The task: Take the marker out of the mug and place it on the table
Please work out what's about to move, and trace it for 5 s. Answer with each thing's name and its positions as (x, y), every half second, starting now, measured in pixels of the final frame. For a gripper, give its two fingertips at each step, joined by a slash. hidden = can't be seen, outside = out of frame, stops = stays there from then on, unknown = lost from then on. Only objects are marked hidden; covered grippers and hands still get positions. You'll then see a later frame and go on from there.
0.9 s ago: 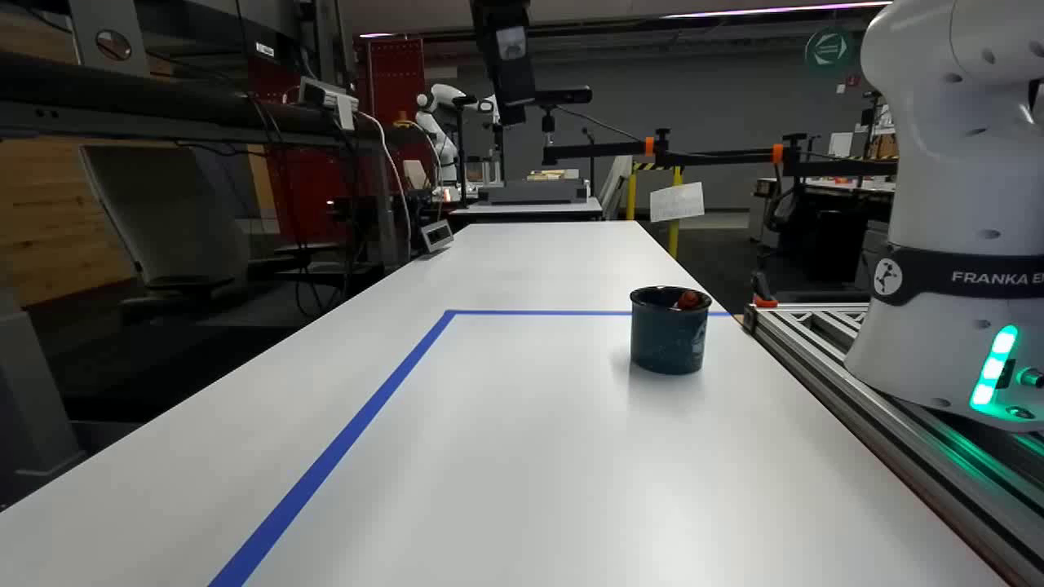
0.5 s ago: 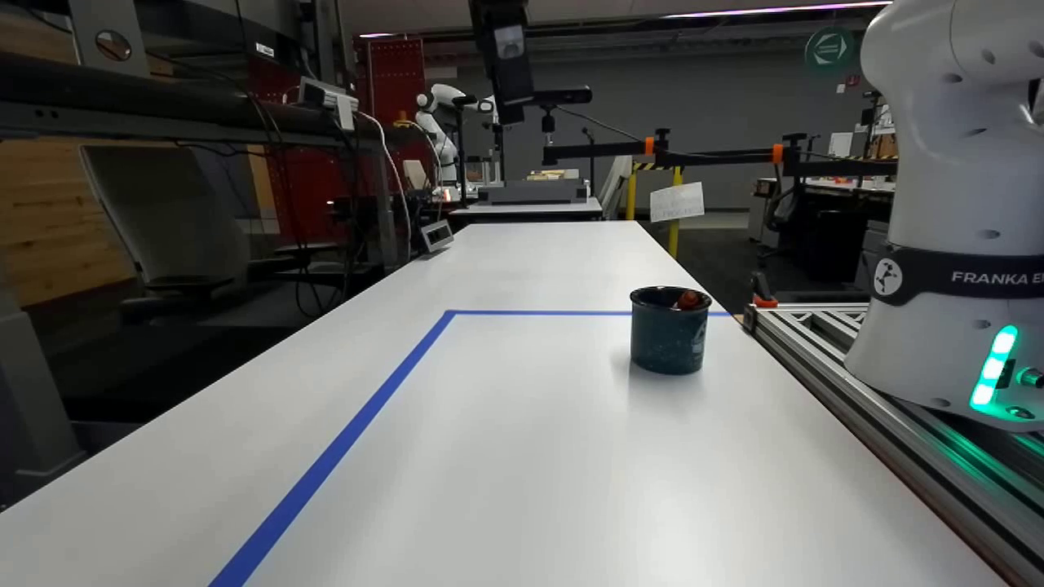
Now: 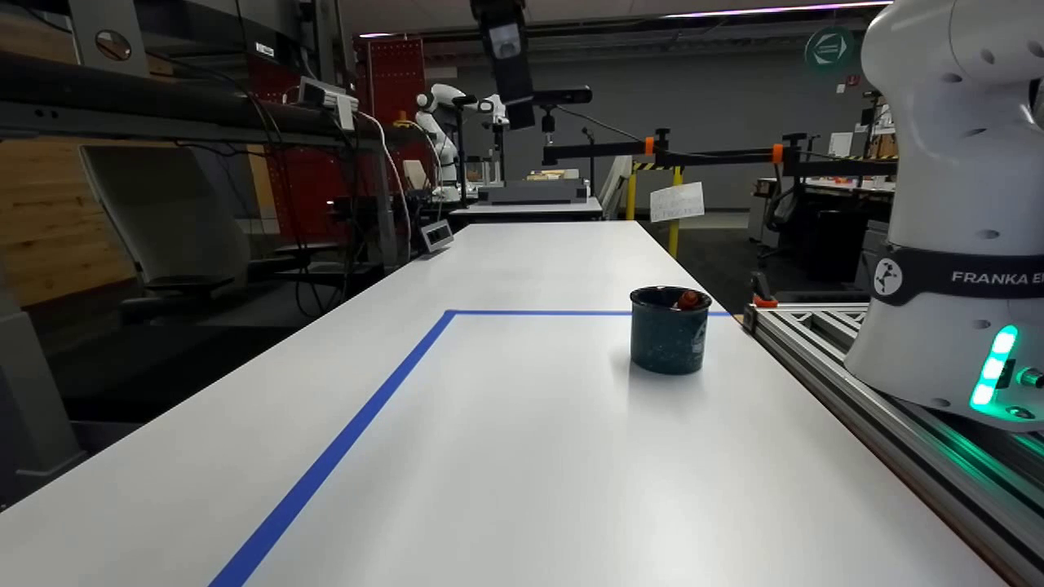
gripper: (523, 130)/(521, 107) (658, 188)/(649, 170) (656, 162)/(622, 141) (648, 159)/(608, 142) (661, 180)/(624, 165) (677, 204)/(641, 191) (699, 238)/(659, 234) (692, 270)/(652, 271) (696, 296)/(675, 298) (704, 300)/(684, 301) (698, 297)/(689, 297)

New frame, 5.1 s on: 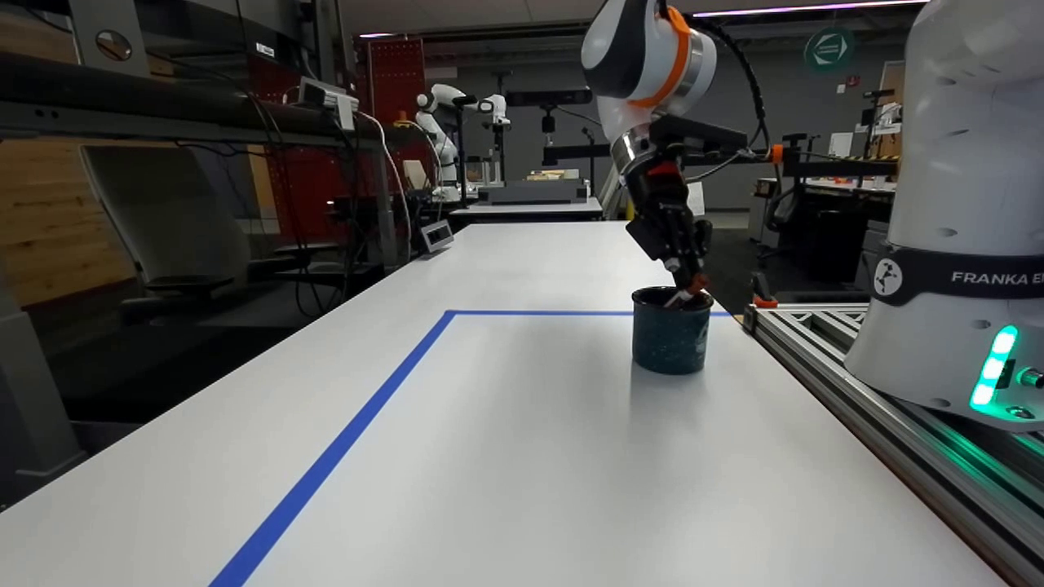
white marker with red cap: (672, 307) (675, 242) (587, 228) (546, 266) (549, 319) (558, 345) (564, 356) stops
gripper: (698, 287)/(688, 287) (709, 222)/(701, 219) (614, 219)/(607, 217) (568, 263)/(560, 263) (573, 320)/(564, 321) (582, 347)/(574, 348) (596, 355)/(576, 360) (589, 340)/(563, 355) (558, 316)/(545, 342) (554, 283)/(544, 311) (575, 217)/(565, 235)

